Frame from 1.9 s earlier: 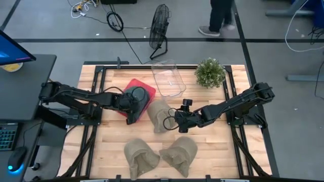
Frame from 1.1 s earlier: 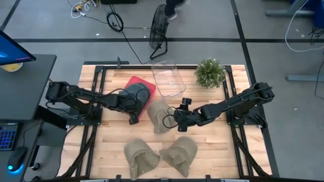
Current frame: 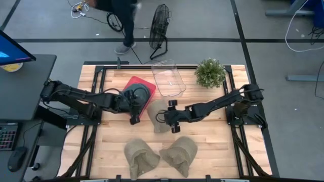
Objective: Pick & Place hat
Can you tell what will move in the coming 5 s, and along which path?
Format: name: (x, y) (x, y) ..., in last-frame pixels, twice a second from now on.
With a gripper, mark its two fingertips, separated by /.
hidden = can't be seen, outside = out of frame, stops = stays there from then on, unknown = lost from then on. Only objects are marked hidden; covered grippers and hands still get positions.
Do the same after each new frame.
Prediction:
red tray: (136, 97) (136, 97) (136, 97) (136, 97) (136, 97) (136, 97) (136, 97) (132, 99) (128, 101) stops
dark gray cap: (135, 99) (135, 99) (135, 99) (135, 99) (135, 99) (135, 99) (135, 99) (131, 101) (128, 104) stops
clear plastic container: (169, 79) (169, 79) (169, 79) (169, 79) (168, 80) (168, 82) (168, 84) (169, 87) (171, 90) (173, 88) (173, 88)
tan cap: (161, 116) (162, 116) (164, 107) (167, 92) (167, 87) (166, 85) (165, 84) (168, 89) (171, 95) stops
robot's right gripper: (165, 119)/(165, 112) (163, 116)/(162, 110) (162, 114)/(162, 113) (171, 95)/(171, 95) (173, 69)/(173, 69) (169, 78)/(169, 78) (167, 79)/(166, 79) (162, 88)/(162, 87) (169, 89)/(169, 88) (174, 88)/(175, 82) (182, 87)/(183, 82)

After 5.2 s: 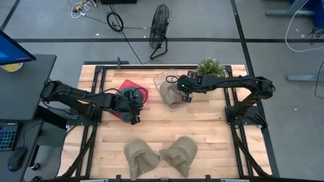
tan cap: (180, 156) (180, 156) (180, 156) (180, 156) (180, 156) (181, 152) (185, 148) (191, 118) (188, 87) (178, 90) (175, 91)
robot's right gripper: (184, 87)/(184, 87) (180, 92)/(180, 92) (179, 99)/(179, 99) (184, 133)/(183, 130) (180, 156)/(178, 148) (181, 154)/(180, 147) (185, 150)/(185, 149) (189, 123)/(189, 123) (182, 90)/(181, 90) (176, 95)/(175, 95) (169, 97)/(169, 97)

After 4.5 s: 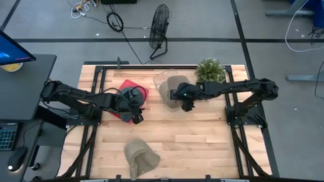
red tray: (128, 101) (128, 101) (128, 101) (128, 101) (128, 101) (127, 101) (126, 101) (124, 101) (124, 101) stops
dark gray cap: (128, 104) (128, 104) (128, 104) (128, 104) (127, 104) (127, 104) (125, 104) (123, 104) stops
clear plastic container: (173, 88) (172, 88) (171, 88) (171, 88) (169, 89) (161, 89) (160, 89) (159, 89) (158, 88) (157, 87) (156, 87)
tan cap: (178, 90) (175, 91) (171, 92) (171, 92) (169, 92) (162, 92) (161, 91) (160, 91) (158, 91) (156, 90) (155, 90)
robot's left gripper: (143, 104)/(145, 109) (143, 104)/(145, 109) (143, 104)/(145, 109) (143, 104)/(145, 109) (143, 104)/(145, 109) (143, 104)/(145, 109) (145, 103)/(147, 108) (155, 98)/(157, 102) (163, 91)/(164, 92) (157, 92)/(157, 92) (156, 93)/(157, 94)
robot's right gripper: (176, 95)/(175, 95) (169, 97)/(169, 97) (171, 98)/(169, 96) (177, 93)/(176, 89) (186, 93)/(186, 92) (173, 95)/(173, 95) (168, 95)/(168, 95) (166, 92)/(166, 92) (169, 84)/(169, 84) (167, 89)/(167, 89) (169, 87)/(169, 87)

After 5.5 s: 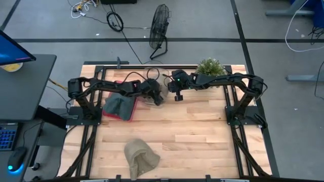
robot's left gripper: (161, 94)/(161, 94) (159, 89)/(159, 90) (158, 81)/(160, 88) (157, 83)/(158, 88) (154, 84)/(154, 84) (152, 87)/(152, 88) (151, 85)/(153, 90) (159, 95)/(159, 99) (155, 96)/(155, 96) (153, 96)/(154, 98) (142, 128)/(142, 134)
robot's right gripper: (169, 87)/(169, 87) (169, 87)/(169, 87) (170, 93)/(170, 93) (170, 104)/(170, 104) (171, 106)/(171, 106) (172, 105)/(172, 105) (172, 105)/(172, 105) (173, 110)/(173, 109) (174, 119)/(174, 119) stops

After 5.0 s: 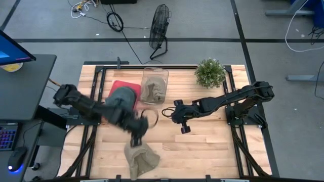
tan cap: (141, 158) (141, 158) (141, 158) (143, 157) (145, 134) (147, 111) (149, 88) (153, 93) stops
robot's left gripper: (142, 128)/(142, 134) (133, 150)/(135, 156) (136, 151)/(138, 158) (138, 153)/(138, 153) (142, 126)/(142, 126) (146, 90)/(146, 90) (151, 76)/(151, 76) (159, 86)/(159, 86) (157, 85)/(157, 87) (156, 84)/(155, 90) (146, 76)/(148, 83)
robot's right gripper: (173, 120)/(173, 119) (170, 123)/(169, 118) (170, 123)/(169, 118) (170, 123)/(169, 118) (173, 127)/(171, 122) (180, 137)/(178, 131) (180, 141)/(178, 135) stops

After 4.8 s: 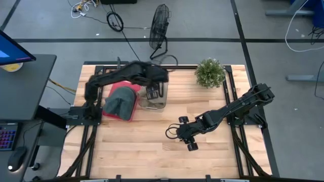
robot's left gripper: (153, 79)/(154, 85) (140, 78)/(142, 83) (144, 87)/(146, 91) (147, 93)/(149, 97) (148, 96)/(149, 100) (144, 88)/(146, 94) (137, 101)/(138, 107) (130, 97)/(131, 103) (131, 102)/(132, 108) (125, 99)/(126, 105) (126, 102)/(126, 108)
robot's right gripper: (180, 141)/(179, 135) (181, 141)/(179, 135) (180, 141)/(179, 135) (180, 141)/(178, 135) (179, 142)/(177, 136) (186, 133)/(184, 127) (197, 119)/(195, 112) (210, 110)/(209, 103) (209, 111)/(208, 104) (207, 108)/(206, 101) (204, 109)/(204, 103)

